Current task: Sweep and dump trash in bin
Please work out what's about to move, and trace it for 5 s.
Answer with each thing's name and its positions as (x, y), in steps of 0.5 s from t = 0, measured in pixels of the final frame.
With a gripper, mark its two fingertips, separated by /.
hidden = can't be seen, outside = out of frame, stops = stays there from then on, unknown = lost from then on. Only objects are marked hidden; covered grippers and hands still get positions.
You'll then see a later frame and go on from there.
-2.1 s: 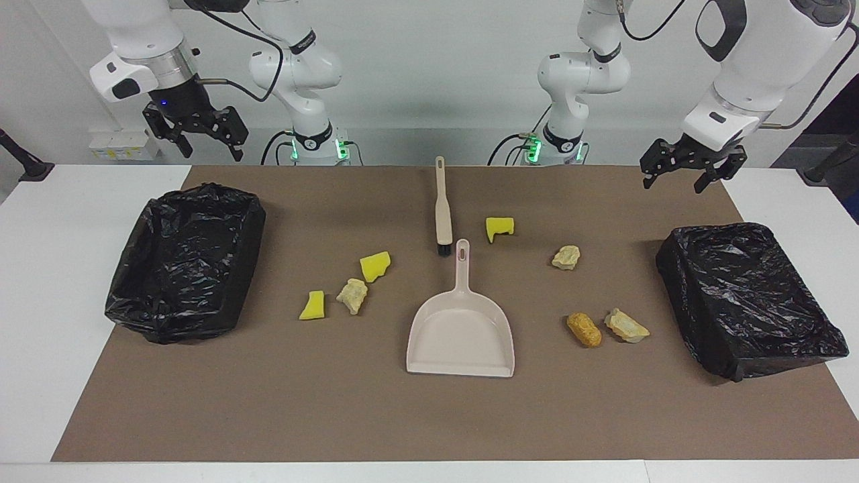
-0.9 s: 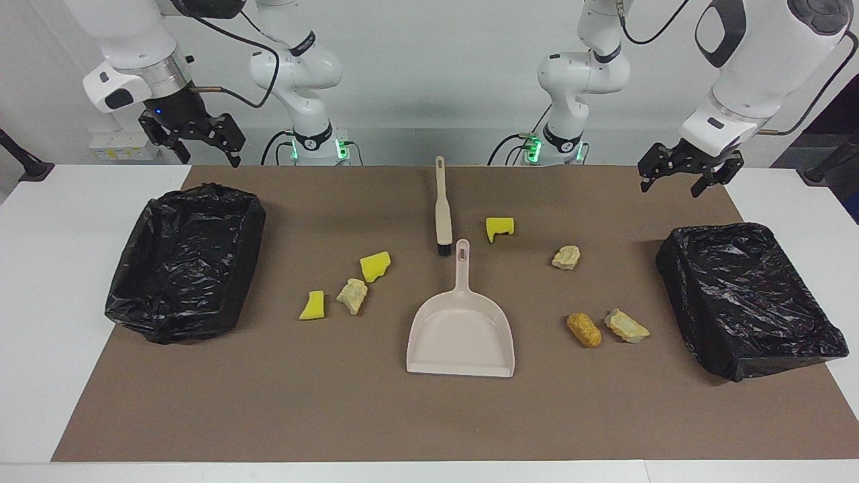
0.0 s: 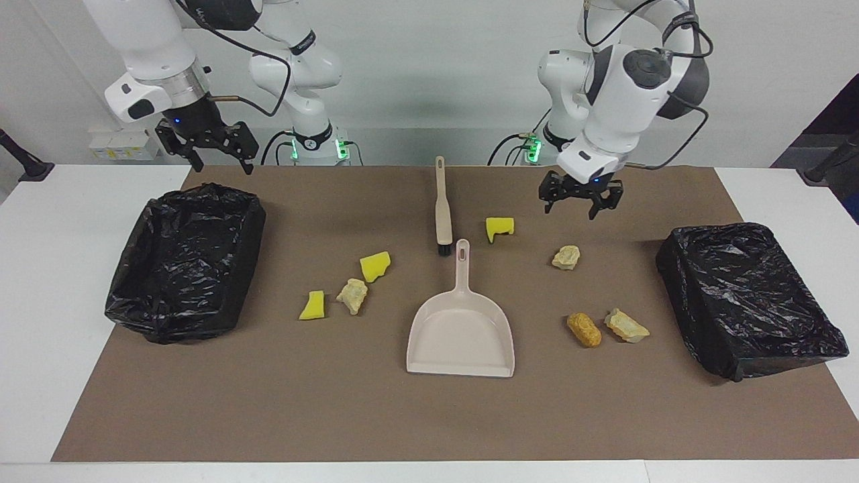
beige dustpan: (460, 326) (460, 326) (460, 326) (460, 326) (460, 326) (460, 326) (443, 325) (426, 311) (412, 281) (400, 274) (416, 270)
beige hand brush: (443, 209) (443, 209) (443, 209) (443, 209) hidden hidden (495, 180) (524, 196) (575, 231) (620, 265) (635, 286)
robot's left gripper: (551, 211)/(592, 217) (485, 201)/(521, 207) (431, 181)/(464, 187) (429, 187)/(454, 191) (437, 189)/(446, 190) (447, 179)/(456, 179) (476, 157)/(485, 156) (511, 169)/(520, 167) (563, 203)/(574, 201) (615, 232)/(627, 231) (636, 258)/(647, 259)
robot's right gripper: (201, 169)/(247, 172) (244, 203)/(289, 206) (249, 218)/(293, 218) (357, 241)/(397, 249) (438, 260)/(474, 271) (444, 263)/(478, 273) (455, 266)/(467, 268) (433, 256)/(446, 256) (367, 214)/(380, 209) (326, 244)/(334, 232) (357, 254)/(361, 242)

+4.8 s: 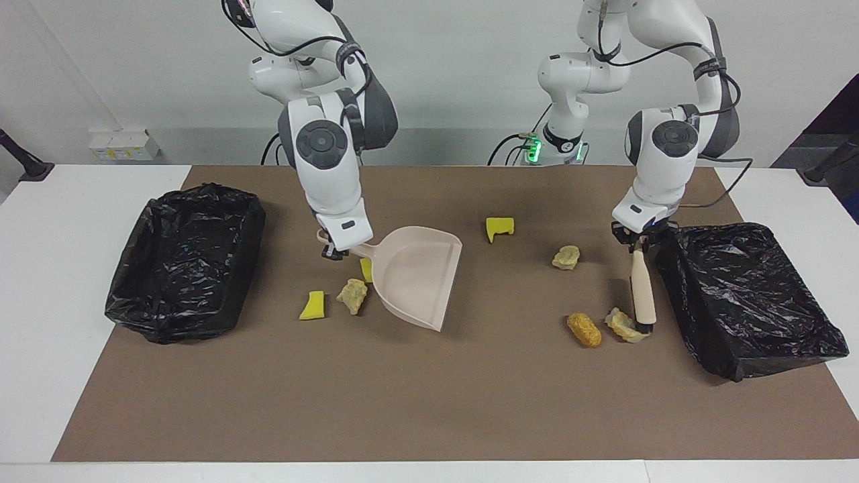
beige dustpan: (409, 272) (425, 266) (422, 267) (427, 274) (434, 282) (435, 283) (435, 283) (435, 283) (434, 266) (436, 251) (438, 245)
beige hand brush: (642, 283) (626, 291) (575, 286) (573, 303) (574, 322) (517, 294) (489, 265) (518, 250) (565, 242) (590, 232) (558, 229)
small bread chunk: (566, 258) (566, 258) (566, 258) (566, 258) (566, 258) (566, 258) (566, 258) (566, 258) (566, 258) (563, 258) (544, 263)
golden bread roll: (584, 329) (584, 329) (550, 330) (540, 332) (531, 335) (471, 306) (440, 288) (438, 286) (438, 269) (440, 255) (442, 248)
torn croissant piece: (625, 325) (618, 323) (562, 317) (551, 315) (543, 314) (502, 287) (465, 269) (455, 266) (453, 248) (454, 234) (455, 229)
robot's left gripper: (632, 250)/(643, 250) (617, 261)/(627, 262) (572, 255)/(582, 257) (577, 252)/(588, 254) (579, 287)/(590, 289) (523, 268)/(532, 272) (477, 231)/(487, 234) (508, 218)/(518, 217) (556, 223)/(565, 220) (574, 209)/(583, 206) (549, 201)/(558, 199)
robot's right gripper: (343, 254)/(349, 242) (368, 253)/(372, 241) (368, 253)/(372, 242) (373, 251)/(377, 240) (379, 267)/(384, 256) (380, 267)/(384, 256) (380, 267)/(384, 256) (380, 267)/(384, 256) (381, 254)/(383, 243) (384, 243)/(387, 232) (387, 232)/(390, 222)

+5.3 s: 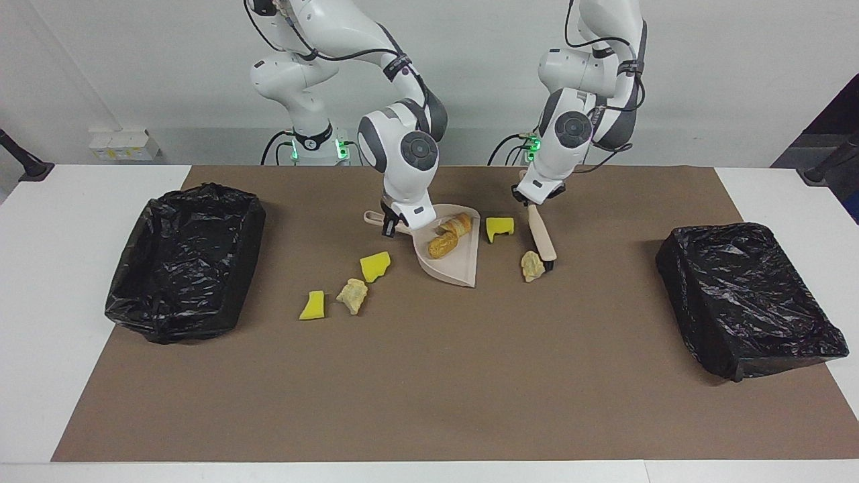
beige dustpan: (439, 241) (439, 241) (439, 241) (439, 241) (427, 240) (363, 232) (234, 228) (140, 233) (149, 240) (137, 209) (159, 196)
beige hand brush: (538, 228) (489, 229) (460, 219) (495, 225) (526, 228) (533, 226) (510, 216) (480, 202) (471, 200) stops
notched yellow sponge piece: (499, 228) (466, 222) (448, 219) (455, 226) (445, 224) (385, 214) (258, 212) (171, 217) (216, 237) (225, 228) (231, 221)
small bread chunk: (532, 266) (483, 272) (458, 270) (456, 270) (444, 271) (377, 266) (242, 265) (151, 269) (204, 283) (209, 282) (213, 283)
golden bread roll: (443, 244) (436, 248) (437, 256) (438, 256) (422, 256) (352, 250) (218, 247) (128, 249) (181, 264) (200, 263) (213, 262)
torn croissant piece: (456, 225) (439, 225) (430, 238) (429, 239) (417, 235) (352, 226) (223, 220) (131, 223) (185, 240) (201, 239) (213, 237)
robot's left gripper: (526, 205)/(535, 204) (479, 206)/(488, 207) (450, 194)/(458, 195) (481, 197)/(490, 197) (514, 201)/(524, 200) (524, 197)/(533, 196) (496, 186)/(506, 186) (470, 179)/(479, 179) (461, 180)/(470, 180) (459, 182)/(481, 179) (480, 185)/(513, 181)
robot's right gripper: (387, 232)/(390, 221) (387, 231)/(389, 221) (386, 231)/(389, 221) (386, 231)/(389, 221) (380, 228)/(384, 217) (305, 220)/(311, 208) (148, 205)/(156, 193) (51, 203)/(61, 191) (68, 223)/(74, 210) (60, 205)/(67, 192) (59, 147)/(70, 134)

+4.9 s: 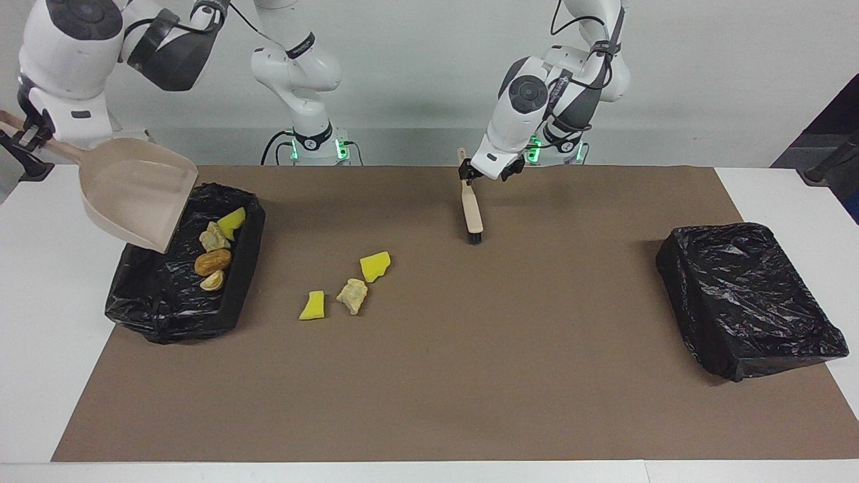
beige dustpan: (129, 186) (250, 238) (370, 299) (444, 322) (481, 317) (494, 319) stops
robot's left gripper: (470, 184)/(502, 180) (525, 192)/(561, 190) (579, 202)/(616, 202) (613, 187)/(655, 189) (632, 182)/(677, 185) (643, 174)/(689, 177) (647, 176)/(692, 178) stops
robot's right gripper: (34, 146)/(44, 134) (165, 187)/(179, 178) (329, 248)/(344, 243) (436, 260)/(449, 258) (481, 256)/(494, 255) (477, 263)/(490, 262) (473, 265)/(502, 262) (466, 248)/(505, 242) (451, 189)/(487, 186) (449, 168)/(481, 163) (448, 170)/(475, 166)

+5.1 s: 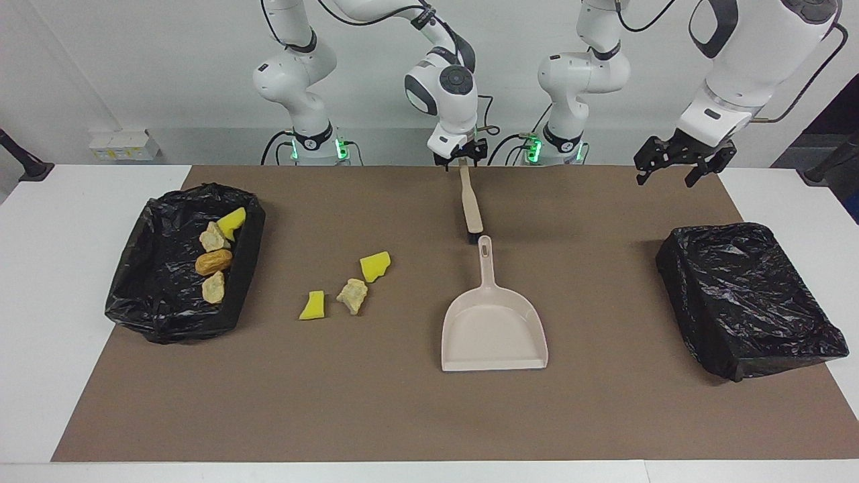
beige dustpan: (493, 321) (493, 321) (493, 321) (493, 321) (493, 321) (492, 322) (492, 323) (497, 308) (485, 277) (476, 269) (472, 267)
beige hand brush: (470, 200) (470, 200) (458, 194) (406, 194) (322, 229) (275, 272) (302, 274) (334, 256) (310, 245) (327, 248) (378, 245)
yellow sponge piece: (374, 266) (374, 266) (374, 266) (374, 266) (374, 266) (374, 266) (375, 265) (383, 258) (383, 258) (383, 258) (398, 255)
yellow sponge wedge: (313, 306) (313, 306) (313, 306) (313, 306) (313, 306) (315, 304) (326, 297) (357, 281) (349, 283) (354, 283) (386, 278)
pale bread chunk: (352, 295) (352, 295) (352, 295) (352, 295) (352, 295) (352, 295) (355, 294) (385, 284) (385, 284) (385, 284) (407, 284)
robot's left gripper: (643, 181)/(688, 183) (643, 182)/(688, 183) (599, 208)/(642, 212) (537, 237)/(577, 245) (477, 260)/(514, 265) (473, 264)/(493, 266) (501, 264)/(514, 267) (536, 253)/(547, 261) (540, 238)/(546, 248) (531, 238)/(536, 248) (527, 238)/(532, 248)
robot's right gripper: (448, 170)/(474, 166) (456, 169)/(467, 168) (459, 168)/(468, 166) (407, 145)/(417, 145) (302, 187)/(312, 187) (255, 238)/(265, 236) (285, 237)/(294, 235) (322, 216)/(331, 214) (312, 198)/(322, 199) (335, 208)/(344, 209) (381, 211)/(390, 211)

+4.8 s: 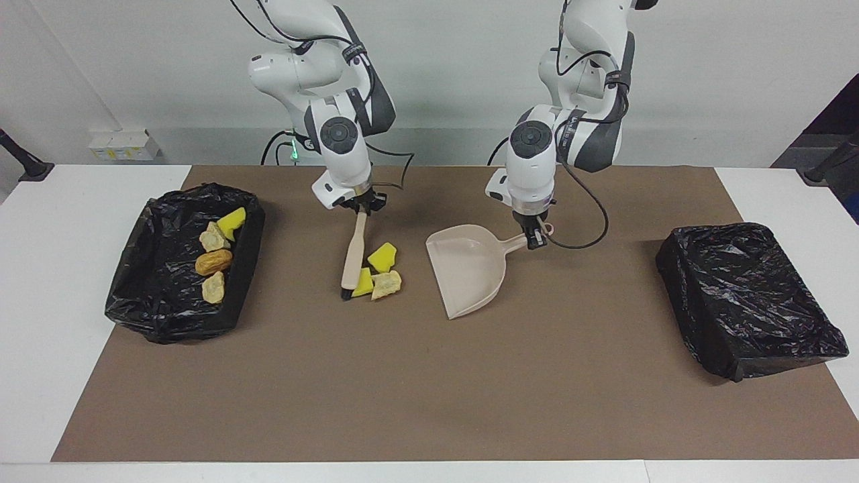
beige dustpan: (472, 267) (472, 267) (471, 266) (471, 268) (502, 260) (561, 234) (606, 226) (688, 235) (740, 245) (777, 267) (803, 272)
beige hand brush: (356, 250) (408, 237) (425, 222) (394, 209) (367, 210) (421, 204) (444, 208) (438, 212) stops
yellow sponge piece: (383, 258) (419, 253) (442, 246) (448, 248) (476, 236) (543, 209) (593, 202) (671, 209) (725, 220) (761, 243) (745, 255)
yellow sponge wedge: (362, 283) (419, 270) (446, 267) (454, 269) (486, 259) (551, 233) (602, 223) (684, 230) (735, 241) (769, 264) (749, 278)
pale bread chunk: (385, 284) (438, 282) (459, 286) (468, 290) (502, 283) (567, 256) (613, 246) (699, 253) (748, 265) (780, 289) (768, 307)
robot's left gripper: (528, 238)/(533, 248) (526, 240)/(531, 250) (525, 246)/(528, 256) (526, 248)/(530, 258) (562, 245)/(567, 255) (626, 222)/(633, 233) (671, 215)/(679, 226) (757, 214)/(766, 225) (816, 227)/(824, 238) outside outside
robot's right gripper: (359, 213)/(368, 214) (414, 206)/(423, 206) (438, 189)/(447, 188) (387, 169)/(397, 169) (349, 168)/(360, 167) (414, 162)/(424, 161) (434, 174)/(443, 174) (431, 178)/(439, 178) (427, 179)/(447, 178) (409, 199)/(443, 195) (345, 232)/(384, 232)

